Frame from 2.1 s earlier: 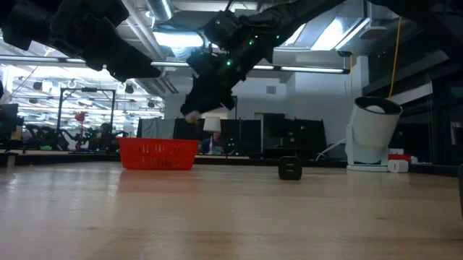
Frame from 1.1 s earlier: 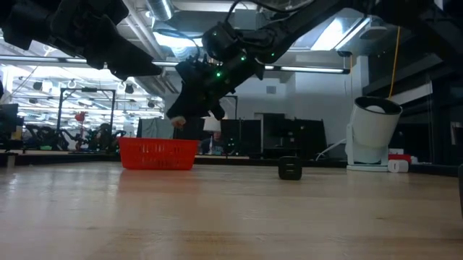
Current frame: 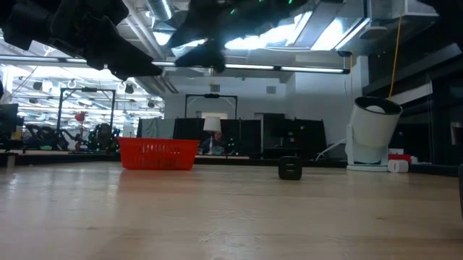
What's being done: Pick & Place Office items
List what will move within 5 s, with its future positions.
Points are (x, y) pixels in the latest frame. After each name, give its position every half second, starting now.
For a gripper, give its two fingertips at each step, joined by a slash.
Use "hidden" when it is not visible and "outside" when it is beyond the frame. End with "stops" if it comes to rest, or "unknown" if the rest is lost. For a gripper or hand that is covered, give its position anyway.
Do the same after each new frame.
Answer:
black cube charger: (290, 168) (290, 168) (290, 168) (290, 168) (295, 169) (300, 169) (305, 169) (309, 169) (308, 169) (275, 158) (225, 140)
robot's left gripper: (161, 72)/(154, 64) (161, 79)/(154, 72) (169, 84)/(162, 76) (168, 83)/(156, 78) (166, 73)/(151, 65) (165, 73)/(150, 64) (164, 77)/(148, 69) (162, 80)/(146, 72) (161, 82)/(144, 75) (164, 81)/(149, 74) (156, 66)/(150, 63)
robot's right gripper: (162, 42)/(172, 60) (236, 75)/(250, 83) (278, 114)/(310, 117) (257, 137)/(290, 149) (269, 145)/(304, 155) (279, 155)/(316, 162) (286, 175)/(320, 180) (299, 174)/(329, 173) (294, 175)/(321, 174) (284, 172)/(301, 173) (214, 139)/(229, 146)

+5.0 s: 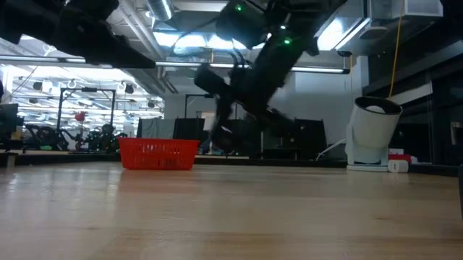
black cube charger: (225, 140) (200, 94) (179, 110) hidden hidden hidden hidden hidden hidden hidden hidden
robot's left gripper: (156, 66)/(150, 63) (144, 60)/(138, 56) (143, 56)/(135, 51) (142, 59)/(133, 54) (140, 63)/(131, 59) (139, 65)/(130, 61) (139, 63)/(129, 58) stops
robot's right gripper: (214, 139)/(229, 146) (190, 90)/(201, 98) (171, 102)/(181, 111) (156, 107)/(170, 117) (152, 92)/(171, 106) (179, 106)/(205, 115) (239, 64)/(279, 90) (351, 25)/(378, 69) outside outside outside

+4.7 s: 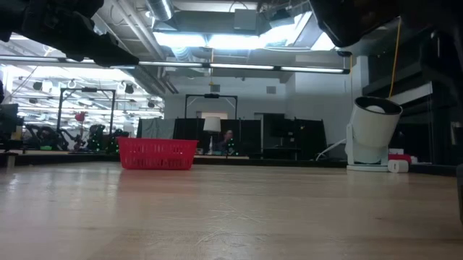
black plug adapter: (460, 193) (460, 193) (461, 193) (292, 149) (182, 87) (165, 79) (163, 84) (152, 103) (158, 124) (159, 140) (159, 143)
robot's left gripper: (138, 62)/(127, 57) (138, 62)/(127, 57) (138, 62)/(127, 57) (138, 42)/(126, 33) (118, 21)/(106, 9) (122, 36)/(112, 25) (120, 44)/(107, 34) (115, 45)/(99, 34) (115, 50)/(99, 41) (115, 53)/(99, 44) (117, 47)/(102, 39)
robot's right gripper: outside outside outside (267, 179)/(286, 181) (165, 80)/(183, 89) (154, 70)/(168, 75) (153, 75)/(165, 80) (142, 91)/(152, 96) (150, 120)/(160, 124) (142, 116)/(166, 127) (115, 84)/(132, 104)

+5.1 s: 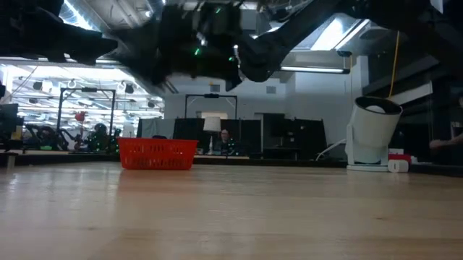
robot's left gripper: (118, 46)/(103, 39) (120, 60)/(108, 55) (126, 50)/(118, 48) (128, 59)/(122, 58) (128, 63)/(122, 61) (128, 66)/(122, 64) (128, 72)/(124, 69) (127, 75)/(126, 72) (126, 79)/(124, 75) (126, 80)/(123, 75) (119, 71)/(105, 62)
robot's right gripper: (102, 39)/(110, 63) (238, 19)/(223, 42) (336, 19)/(307, 44) (373, 18)/(341, 39) (389, 61)/(358, 79) (402, 49)/(367, 68) (411, 48)/(374, 67) (399, 53)/(366, 67) (397, 65)/(365, 70) (398, 61)/(365, 73) (398, 61)/(365, 74)

